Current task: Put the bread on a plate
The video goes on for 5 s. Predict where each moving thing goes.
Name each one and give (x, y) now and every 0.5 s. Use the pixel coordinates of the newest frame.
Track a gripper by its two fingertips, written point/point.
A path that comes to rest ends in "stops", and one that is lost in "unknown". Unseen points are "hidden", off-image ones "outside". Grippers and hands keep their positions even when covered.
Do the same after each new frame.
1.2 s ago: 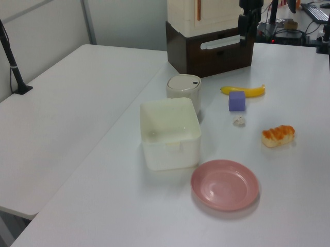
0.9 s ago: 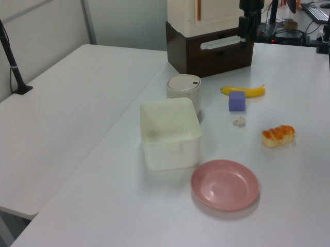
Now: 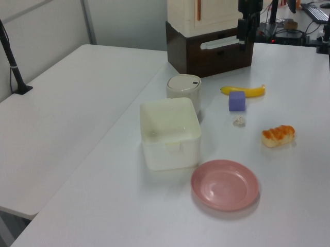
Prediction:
gripper: (251, 42)/(243, 51) (250, 45)/(242, 52) (250, 43)/(242, 51) (250, 44)/(242, 52) (249, 45)/(242, 52) (248, 47)/(243, 53) (249, 46)/(243, 52) (249, 48)/(243, 54) (246, 65)/(243, 74) (253, 83)/(257, 91) (269, 104)/(279, 114)

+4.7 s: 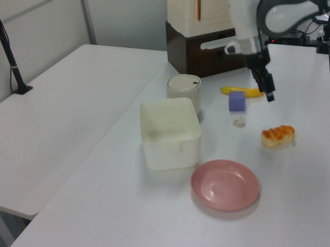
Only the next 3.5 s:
toasted bread roll: (278, 136) (278, 136) (277, 134) (268, 123) (249, 121) (237, 169) (230, 181) (226, 186)
gripper: (263, 91)/(270, 100) (269, 117)/(280, 127) (271, 129)/(283, 140) (266, 123)/(272, 130) (244, 110)/(246, 118) (236, 161)/(235, 173) (233, 154)/(228, 176) (242, 76)/(235, 91)

